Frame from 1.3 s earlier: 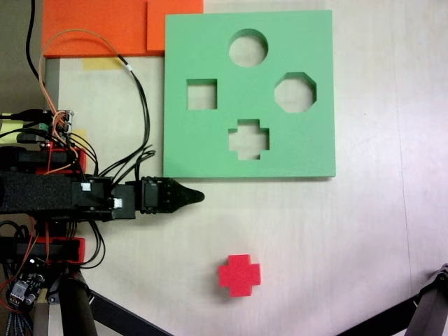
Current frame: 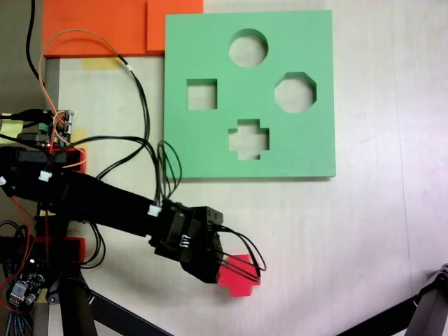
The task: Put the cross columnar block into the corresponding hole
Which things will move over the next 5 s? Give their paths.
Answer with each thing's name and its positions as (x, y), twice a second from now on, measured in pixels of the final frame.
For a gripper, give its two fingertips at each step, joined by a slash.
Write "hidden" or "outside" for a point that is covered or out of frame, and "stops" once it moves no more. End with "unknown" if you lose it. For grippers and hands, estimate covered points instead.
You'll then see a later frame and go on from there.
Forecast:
red cross-shaped block: (239, 275) (239, 275) (239, 275) (241, 274) (235, 265) (231, 229) (243, 165) (246, 135) stops
gripper: (219, 278)/(218, 238) (228, 294)/(225, 247) (239, 302)/(235, 257) (245, 302)/(240, 259) (231, 294)/(229, 255) (223, 258)/(221, 220) (239, 174)/(235, 136) (246, 156)/(244, 119) (244, 152)/(243, 116) (244, 164)/(241, 123) (239, 144)/(209, 142)

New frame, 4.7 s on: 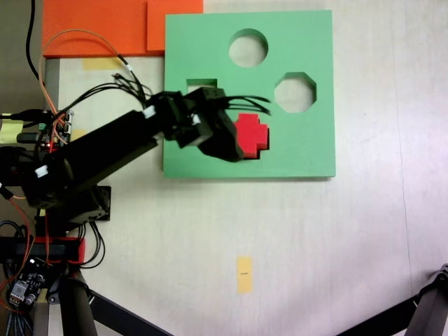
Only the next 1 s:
gripper: (249, 158)/(234, 116) (238, 176)/(219, 183) (208, 196)/(192, 202)

